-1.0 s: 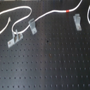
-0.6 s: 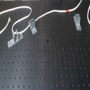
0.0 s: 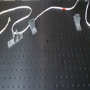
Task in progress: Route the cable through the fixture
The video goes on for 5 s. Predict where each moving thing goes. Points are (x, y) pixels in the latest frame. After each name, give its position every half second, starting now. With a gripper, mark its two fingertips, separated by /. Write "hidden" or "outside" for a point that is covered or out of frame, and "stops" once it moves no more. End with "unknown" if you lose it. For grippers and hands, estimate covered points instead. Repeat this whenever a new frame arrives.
white cable with red mark: (38, 17) (38, 16) (37, 16) (37, 15) (37, 15) stops
robot gripper: (87, 1)/(87, 0) (83, 4)/(83, 3) (79, 6)/(80, 5) (73, 10)/(74, 9) (70, 12)/(71, 10) (69, 12)/(70, 11) (71, 13)/(72, 12) (72, 13)/(73, 12) (72, 15)/(73, 14) (70, 17)/(71, 16) (69, 18)/(71, 17)

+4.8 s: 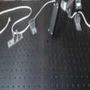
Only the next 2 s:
robot gripper: (70, 18)/(71, 17) (69, 17)/(70, 16) (69, 16)/(70, 15) (68, 17)/(69, 15) (67, 17)/(68, 16)

